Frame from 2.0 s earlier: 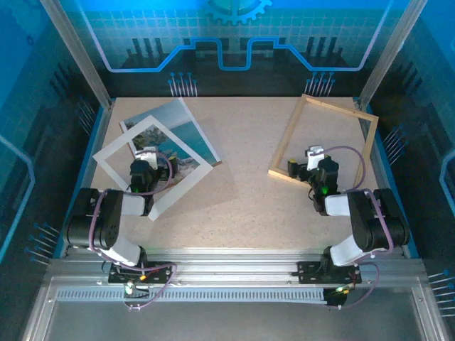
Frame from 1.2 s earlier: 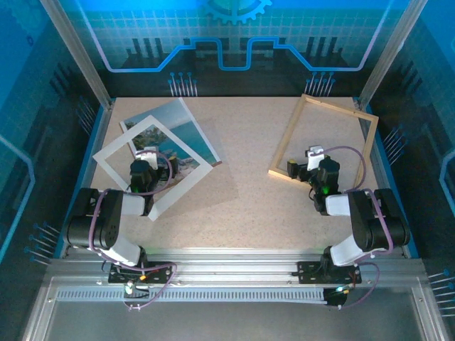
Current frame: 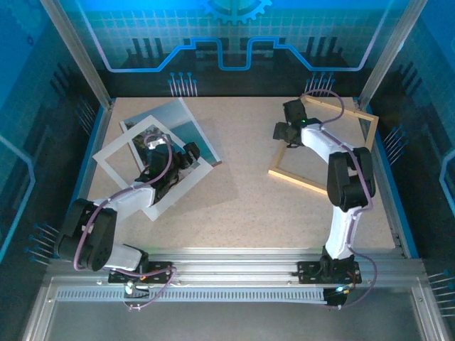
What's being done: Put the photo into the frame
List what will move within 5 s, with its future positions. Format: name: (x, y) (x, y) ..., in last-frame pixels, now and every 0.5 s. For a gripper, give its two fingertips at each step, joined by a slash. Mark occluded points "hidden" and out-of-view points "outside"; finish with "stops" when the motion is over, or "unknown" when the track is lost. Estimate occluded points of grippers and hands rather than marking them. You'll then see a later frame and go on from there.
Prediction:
wooden picture frame: (326, 147) (326, 147) (326, 147) (312, 151) (291, 152) (287, 153) stops
robot's left gripper: (173, 158)/(193, 147) (171, 164)/(191, 154) (169, 165)/(190, 156) (166, 167)/(187, 158) (164, 171)/(184, 161) (153, 177)/(172, 164) (152, 185)/(170, 171) stops
robot's right gripper: (280, 134)/(297, 138) (277, 142)/(291, 146) (280, 143)/(287, 144) (269, 153)/(275, 153) (246, 165)/(253, 164) (239, 163)/(252, 159) (215, 160)/(227, 157) (217, 165)/(230, 163) stops

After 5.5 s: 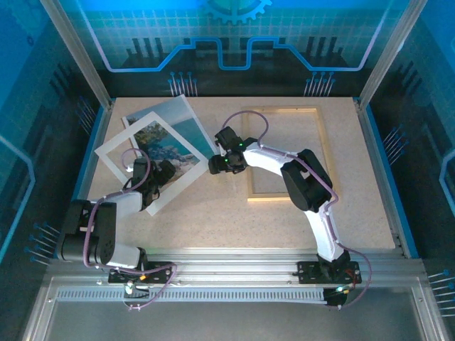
white mat border: (153, 161) (153, 161) (153, 161) (154, 160) (157, 159) (162, 159) (166, 160) stops
seaside photo: (171, 140) (171, 140) (171, 140) (171, 138) (174, 134) (179, 133) stops
clear plastic sheet: (188, 162) (188, 162) (188, 161) (189, 158) (194, 154) (202, 153) (212, 152) (217, 153) (217, 148) (229, 145) (241, 142)
robot's left gripper: (153, 183)/(169, 168) (153, 183)/(169, 168) (153, 183)/(169, 168) (153, 183)/(169, 168) (167, 178)/(184, 165) (168, 177)/(185, 164) (183, 176)/(202, 167) (183, 176)/(202, 168) (183, 176)/(202, 168) (178, 181)/(198, 172) (183, 159)/(203, 149)
robot's right gripper: (213, 170)/(227, 167) (210, 170)/(224, 168) (214, 164)/(228, 167) (213, 159)/(223, 164) (222, 154)/(232, 159) (225, 153)/(234, 159) (242, 155)/(252, 162) (247, 157)/(258, 163) (246, 150)/(250, 152) (254, 148)/(254, 148) (270, 139)/(271, 139)

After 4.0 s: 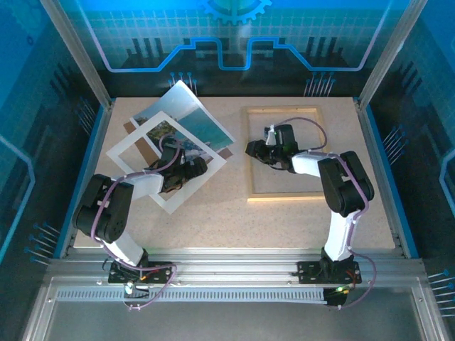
clear plastic sheet: (217, 148) (229, 145) (241, 142) (251, 144) (259, 146) (265, 147) (268, 148) (271, 148) (273, 147) stops
robot's left gripper: (183, 176)/(202, 168) (178, 181)/(198, 172) (183, 159)/(202, 149) (195, 161)/(214, 151) (197, 162)/(216, 152) (200, 162)/(219, 153) (200, 161)/(220, 152) (201, 161)/(221, 152) (203, 161)/(223, 152) stops
robot's right gripper: (245, 150)/(250, 153) (254, 149)/(254, 149) (270, 139)/(270, 139) (284, 141)/(284, 141) (294, 143)/(295, 144) (300, 146)/(301, 146) (303, 149)/(304, 149) (307, 148)/(307, 148) (310, 144)/(311, 144) stops

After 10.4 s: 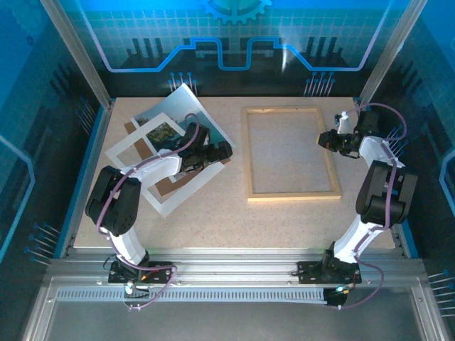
robot's right gripper: (316, 140)/(317, 140) (315, 140)/(316, 140) (313, 140)/(316, 141) (312, 140)/(320, 144) (310, 144)/(322, 148) (309, 143)/(320, 147) (309, 140)/(320, 144) (310, 136)/(319, 141) (315, 133)/(320, 136) (315, 131)/(322, 135) (313, 134)/(317, 137)

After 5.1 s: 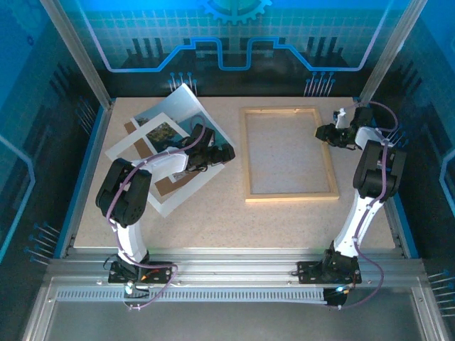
wooden picture frame: (285, 153) (284, 154) (278, 156) stops
robot's left gripper: (210, 163)/(230, 156) (212, 161)/(232, 154) (214, 163)/(234, 157) (218, 164)/(237, 157) (218, 164)/(237, 157) (199, 160)/(218, 151) (196, 161)/(215, 152) stops
robot's right gripper: (313, 134)/(317, 137) (313, 136)/(315, 137) (306, 140)/(310, 142) (304, 141)/(309, 143) (303, 142)/(304, 142) (302, 135)/(303, 135) (302, 132)/(302, 132) (302, 130)/(302, 130) (302, 133)/(302, 134) (300, 134)/(306, 139) (301, 137)/(308, 143)

